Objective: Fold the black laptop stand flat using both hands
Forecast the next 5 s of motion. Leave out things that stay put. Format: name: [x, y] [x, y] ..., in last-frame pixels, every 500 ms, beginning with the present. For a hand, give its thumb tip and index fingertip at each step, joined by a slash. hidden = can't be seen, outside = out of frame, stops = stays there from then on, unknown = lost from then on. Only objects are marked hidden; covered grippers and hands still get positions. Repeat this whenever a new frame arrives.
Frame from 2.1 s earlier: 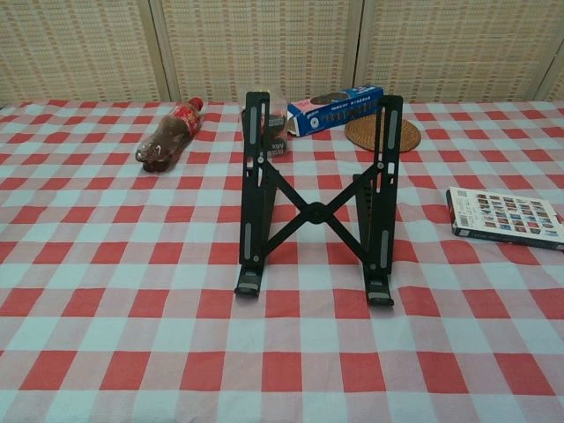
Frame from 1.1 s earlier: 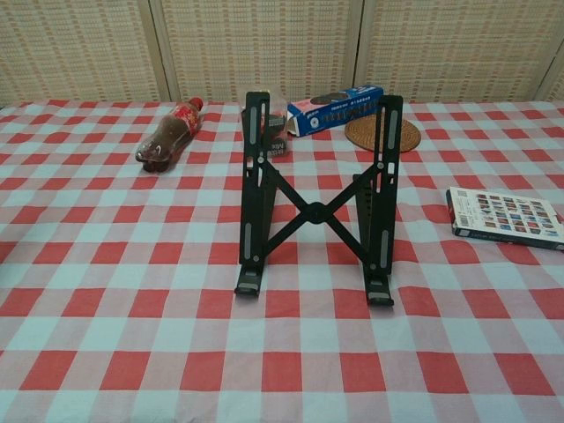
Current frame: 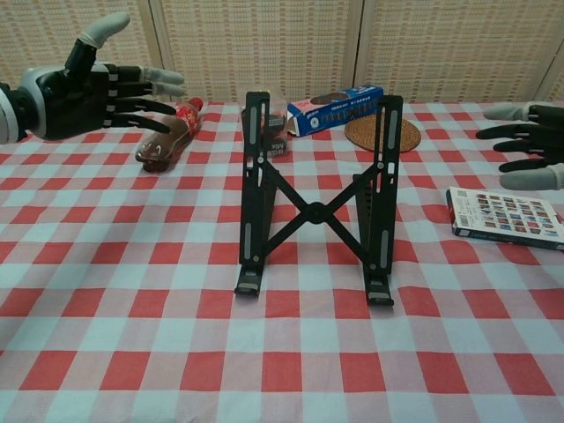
black laptop stand: [317, 203] [317, 203] [314, 202] [289, 214] [276, 227] [279, 235] [280, 236] [281, 238] stops
left robot hand: [128, 17]/[183, 79] [162, 10]/[219, 77] [206, 14]/[251, 77] [154, 3]/[226, 59] [57, 0]/[174, 48] [26, 0]/[157, 50] [18, 0]/[149, 47] [18, 0]/[148, 47] [18, 0]/[149, 54] [42, 69]/[154, 89] [95, 210]/[166, 162]
right robot hand: [501, 181]/[484, 114] [432, 165]/[426, 109] [386, 154]/[386, 102] [378, 174]/[354, 101] [414, 216]/[351, 114] [436, 234]/[363, 121] [394, 236]/[340, 136] [365, 279]/[320, 186] [379, 286]/[331, 195] [411, 237]/[355, 143] [442, 163]/[382, 70]

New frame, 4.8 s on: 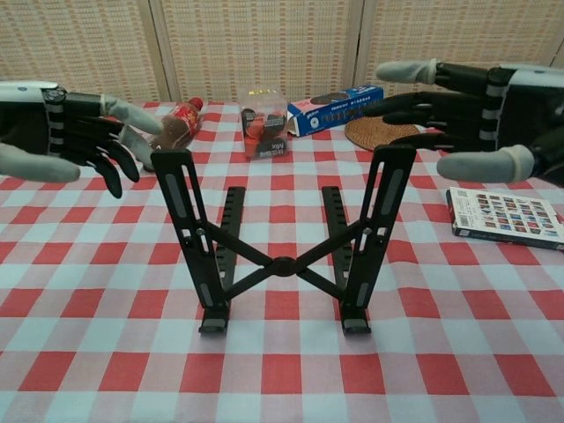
black laptop stand: [283, 241] [283, 241] [283, 241] [283, 241] [283, 242] [289, 242] [293, 241] stops
left robot hand: [78, 173]/[162, 129] [121, 265]/[172, 211] [165, 274]/[191, 215] [193, 278]/[203, 217] [198, 281]/[216, 226] [204, 278]/[223, 232] [206, 276]/[226, 236] [207, 274]/[230, 241] [208, 273]/[233, 244] [209, 271]/[232, 243] [209, 262]/[226, 232]
right robot hand: [438, 167]/[376, 71] [449, 159]/[390, 68] [451, 172]/[394, 83] [453, 182]/[396, 93] [455, 187]/[398, 97] [458, 191]/[400, 100] [455, 239]/[407, 169] [426, 267]/[400, 212] [400, 270]/[387, 222] [388, 271]/[374, 234] [384, 268]/[366, 234]

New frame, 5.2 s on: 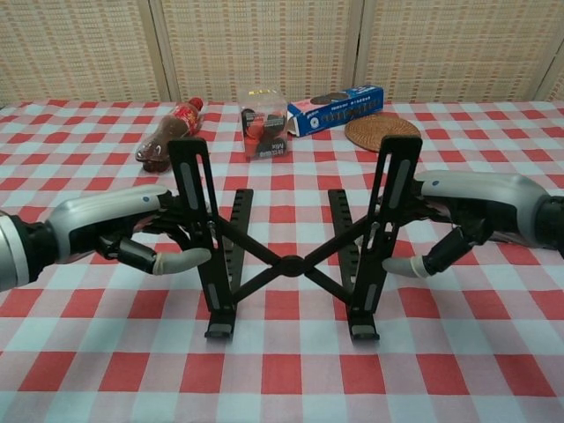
black laptop stand: [293, 240] [293, 241] [293, 232] [292, 255] [292, 260] [292, 260] [292, 260] [292, 260] [292, 260] [292, 260] [286, 259]
left robot hand: [210, 255]/[220, 222] [183, 228]/[219, 175] [137, 198]/[175, 145] [123, 192]/[165, 125] [161, 202]/[212, 128] [208, 219]/[263, 146] [217, 228]/[272, 159] [212, 231]/[265, 165] [212, 235]/[262, 167] [213, 239]/[261, 169] [213, 244]/[260, 171]
right robot hand: [383, 264]/[367, 222] [369, 236]/[334, 161] [353, 205]/[334, 130] [375, 159]/[358, 64] [407, 219]/[339, 105] [406, 263]/[321, 160] [401, 276]/[317, 185] [394, 281]/[311, 196] [384, 283]/[302, 201] [375, 283]/[295, 204] [365, 282]/[286, 203]

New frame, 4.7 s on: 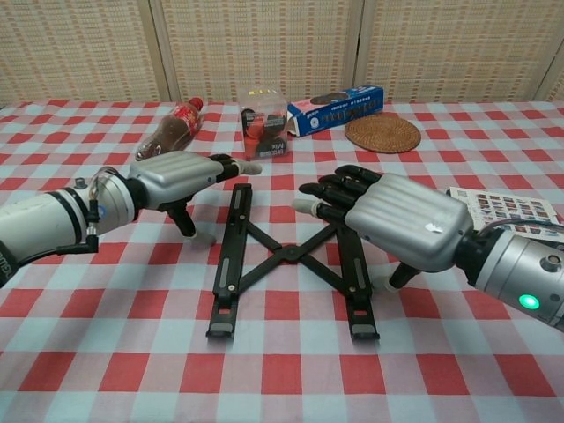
black laptop stand: [292, 260] [283, 259] [278, 258] [275, 258] [270, 265] [267, 270] [267, 270] [267, 270] [269, 267] [270, 264] [263, 264]
left robot hand: [214, 241]/[261, 170] [212, 246]/[260, 172] [216, 246]/[263, 173] [228, 250]/[271, 174] [204, 236]/[243, 159] [142, 204]/[176, 125] [115, 197]/[146, 114] [105, 199]/[135, 117] [102, 199]/[132, 116] [100, 197]/[129, 114] [74, 187]/[101, 104]
right robot hand: [371, 283]/[293, 204] [361, 281]/[281, 202] [347, 276]/[269, 194] [327, 267]/[251, 178] [320, 266]/[236, 176] [337, 279]/[226, 222] [329, 279]/[212, 256] [320, 284]/[205, 271] [307, 280]/[223, 271] [299, 271]/[233, 259] [336, 240]/[236, 189]

